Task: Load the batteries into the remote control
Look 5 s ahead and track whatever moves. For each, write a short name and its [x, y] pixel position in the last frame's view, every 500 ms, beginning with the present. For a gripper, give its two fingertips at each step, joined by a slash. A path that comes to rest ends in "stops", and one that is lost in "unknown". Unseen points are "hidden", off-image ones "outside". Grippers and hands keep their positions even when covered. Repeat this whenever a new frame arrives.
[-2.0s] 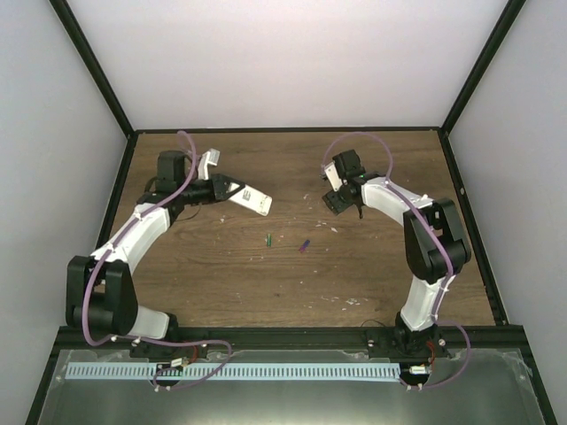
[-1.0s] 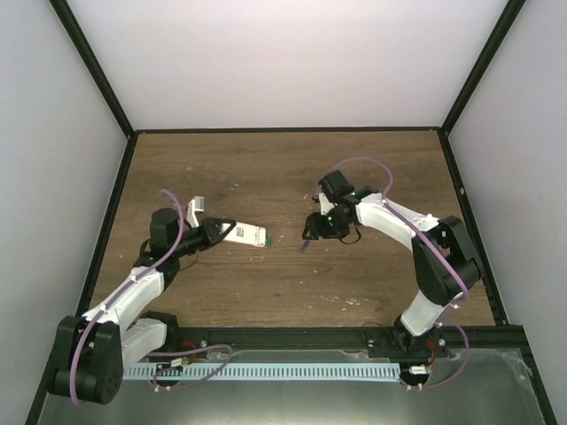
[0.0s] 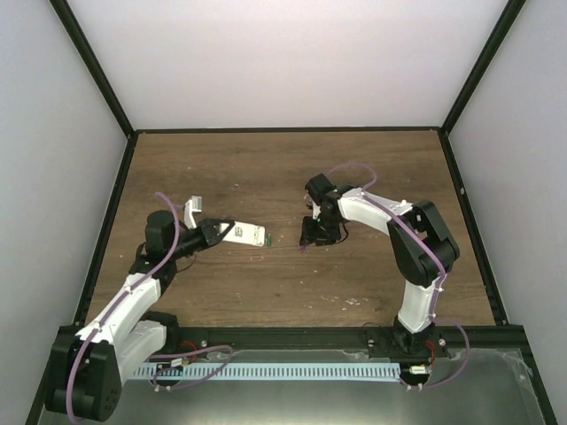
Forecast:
white remote control: [242, 234] [242, 234] [242, 234] [243, 233] [243, 232] [244, 231] [244, 231] [244, 230] [246, 228] [248, 214] [249, 199]
purple battery: [304, 245] [304, 245] [304, 245] [304, 246] [304, 246] [304, 246] [304, 247] [305, 247] [304, 241] [296, 202] [281, 188]
robot's left gripper: [232, 223]/[234, 223] [232, 224]/[234, 223] [233, 224]/[235, 223] [233, 224]/[235, 223] [235, 221]/[236, 220] [235, 221]/[237, 220] [235, 221]/[237, 220] [235, 221]/[237, 220] [237, 218]/[238, 217] [238, 207]/[240, 206] [236, 191]/[238, 189]
robot's right gripper: [303, 244]/[315, 244] [301, 246]/[312, 246] [303, 243]/[310, 243] [299, 243]/[301, 242] [297, 235]/[301, 234] [302, 246]/[308, 245] [302, 247]/[308, 246] [300, 244]/[305, 243] [303, 244]/[304, 243] [296, 188]/[296, 188] [281, 184]/[281, 184]

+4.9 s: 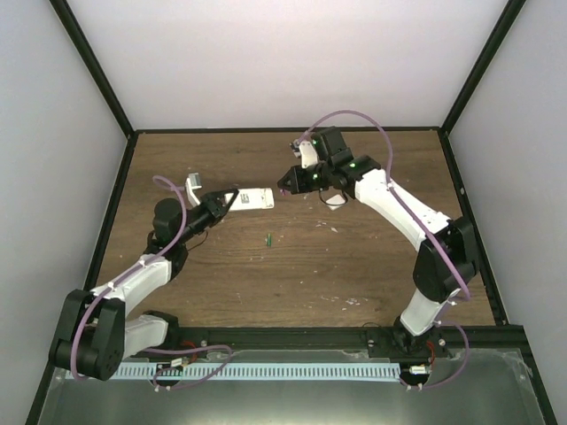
white remote control: [249, 199] [249, 196] [250, 192] [250, 189] [249, 189] [249, 189] [249, 189] [250, 189] [249, 188] stops
purple battery: [282, 188] [278, 187] [275, 186] [273, 186] [273, 186] [272, 186] [272, 186] [272, 186] [271, 184] [270, 182] [269, 179]
robot's left gripper: [237, 192]/[238, 191] [237, 185]/[238, 184] [237, 183]/[238, 182] [237, 182]/[238, 181] [237, 183]/[238, 181] [237, 183]/[237, 182] [236, 183]/[237, 181] [236, 182]/[237, 180] stops
robot's right gripper: [281, 183]/[282, 183] [274, 181]/[274, 181] [270, 181]/[271, 181] [269, 181]/[270, 181] [271, 181]/[271, 181] [271, 181]/[272, 181] [271, 180]/[271, 180] [270, 179]/[271, 179] [270, 182]/[271, 181] stops

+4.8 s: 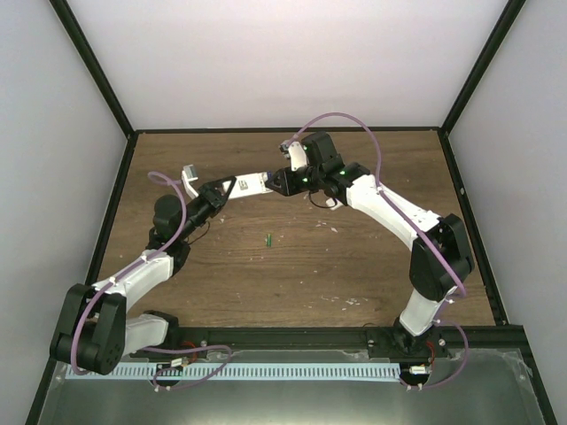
robot's right gripper: [268, 183]/[273, 182] [266, 181]/[275, 179] [264, 176]/[275, 173] [262, 174]/[273, 171] [259, 176]/[270, 172] [259, 177]/[270, 173] [258, 176]/[269, 172] [258, 175]/[269, 171] [258, 175]/[269, 171] [260, 170]/[274, 165] [278, 147]/[291, 148]

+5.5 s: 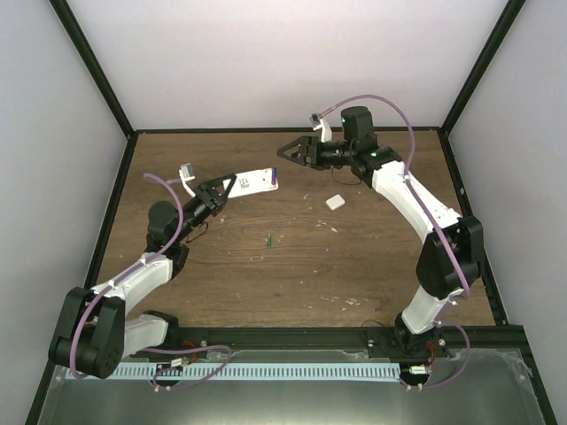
robot's right gripper: [281, 153]/[292, 156] [285, 161]/[298, 164] [279, 167]/[293, 170] [277, 168]/[290, 170] [278, 167]/[291, 169] [286, 153]/[298, 158] [282, 154]/[288, 164] [275, 160]/[279, 170] [272, 161]/[275, 169] stops

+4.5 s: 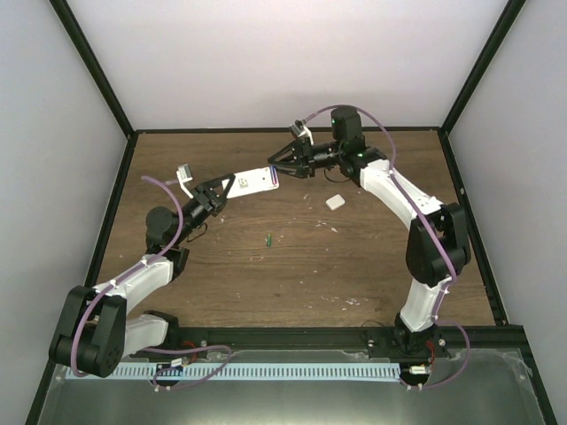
white remote control: [250, 182] [249, 182] [249, 182] [248, 182] [249, 184] [238, 186] [221, 188] [219, 196] [218, 204] stops
purple battery: [273, 175] [272, 175] [272, 175] [272, 176] [273, 180] [260, 181] [242, 182] [239, 191] [237, 198] stops
robot's left gripper: [235, 177]/[234, 176] [234, 177]/[234, 176] [233, 177]/[233, 176] [233, 176]/[233, 176] [234, 179]/[234, 178] [233, 180]/[233, 178] [207, 184]/[208, 182] [205, 193]/[206, 191] [204, 199]/[205, 197] stops
robot's right gripper: [270, 163]/[272, 169] [269, 164]/[271, 169] [269, 165]/[270, 168] [269, 166]/[270, 168] [270, 171]/[271, 172] [270, 173]/[271, 174] [281, 173]/[288, 172] [270, 224]/[278, 223] [268, 238]/[275, 235] [267, 243]/[274, 241] [270, 242]/[274, 240]

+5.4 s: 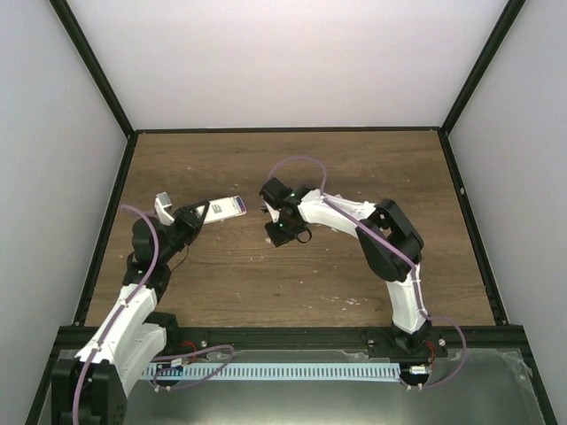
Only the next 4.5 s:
white remote control: [221, 209] [227, 209] [237, 212] [237, 207] [238, 208] [239, 209] [240, 209] [240, 209] [240, 208] [241, 203]
purple battery: [241, 205] [247, 205] [258, 206] [258, 202] [260, 202] [260, 203] [261, 203] [261, 203] [261, 203] [262, 198]
robot's left gripper: [207, 205]/[208, 202] [210, 208]/[211, 206] [224, 207]/[224, 205] [224, 203]/[224, 201] stops
robot's right gripper: [279, 240]/[280, 239] [267, 200]/[267, 200] [261, 201]/[261, 201] [265, 208]/[265, 208] [265, 210]/[266, 210] [264, 210]/[264, 210] [263, 208]/[263, 208] [261, 207]/[263, 207] [260, 205]/[264, 205] [257, 182]/[270, 179]

